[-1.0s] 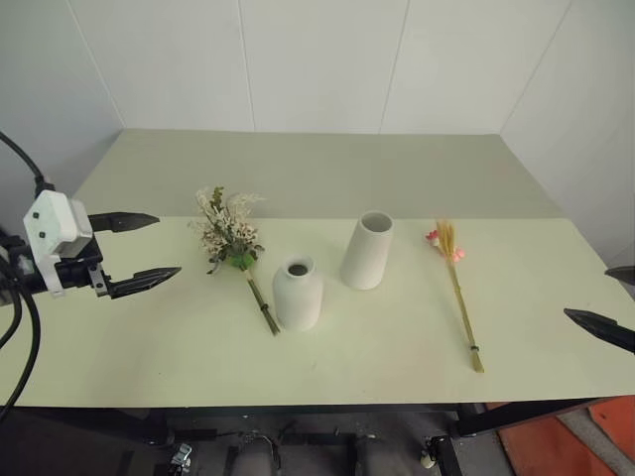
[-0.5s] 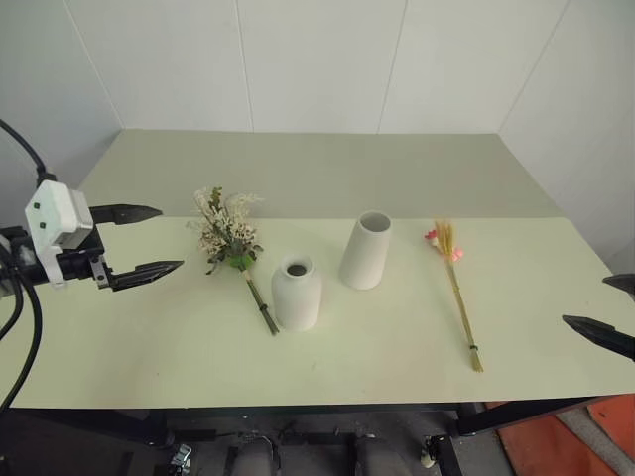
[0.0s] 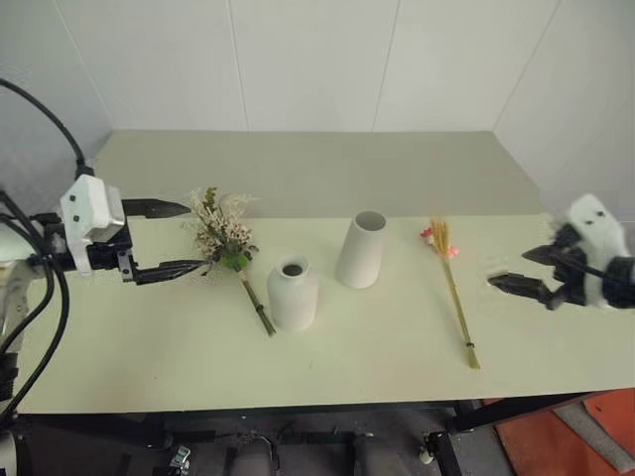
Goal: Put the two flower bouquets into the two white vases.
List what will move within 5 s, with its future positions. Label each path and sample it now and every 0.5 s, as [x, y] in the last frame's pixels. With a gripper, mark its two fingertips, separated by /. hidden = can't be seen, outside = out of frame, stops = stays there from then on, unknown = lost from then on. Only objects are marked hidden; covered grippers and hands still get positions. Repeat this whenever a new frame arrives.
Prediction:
wheat bouquet with pink flowers: [450, 281] [457, 282] [469, 245] [491, 101] [462, 84] [433, 67] [417, 83] [398, 116] [380, 149] stops
left gripper: [192, 210]/[206, 262] [206, 224]/[217, 276] [206, 234]/[219, 285] [201, 229]/[215, 279] [197, 227]/[211, 278] [192, 226]/[206, 277] [197, 227]/[216, 267] [202, 227]/[229, 255] [207, 228]/[241, 243] [238, 240]/[262, 254] [262, 249]/[279, 268]
right gripper: [522, 255]/[487, 280] [464, 238]/[440, 284] [460, 257]/[454, 263] [466, 168]/[460, 173] [444, 127]/[437, 128] [423, 85]/[414, 83] [430, 115]/[414, 124] [441, 167]/[415, 190] [451, 220]/[416, 257] [464, 225]/[428, 261] [477, 225]/[438, 257]

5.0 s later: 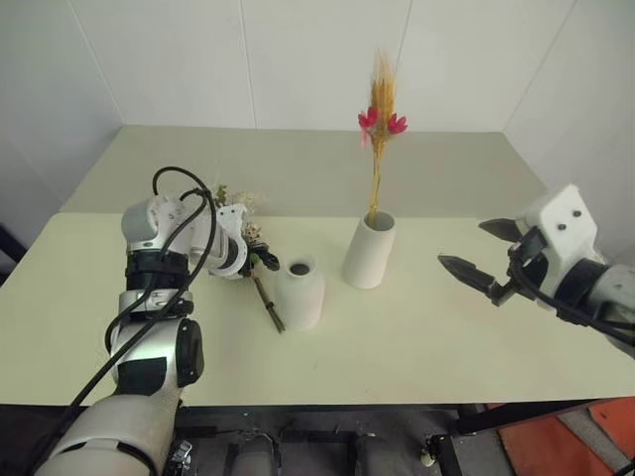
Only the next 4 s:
white and pink dried flower bouquet: [239, 244] [256, 236] [210, 113] [236, 57] [282, 89] [301, 134] [342, 211] [337, 219] [336, 228]
left gripper: [262, 249]/[279, 268] [269, 249]/[275, 254] [240, 157]/[247, 161] [269, 113]/[276, 117] [306, 167]/[312, 173] [317, 204]/[320, 219] [276, 252]/[275, 293] [222, 235]/[226, 281] [176, 219]/[182, 272]
right gripper: [477, 225]/[438, 257] [498, 232]/[456, 263] [552, 251]/[514, 295] [552, 258]/[515, 304] [560, 266]/[520, 311] [559, 267]/[519, 311] [555, 272]/[519, 319] [564, 273]/[530, 320] [578, 274]/[545, 321]

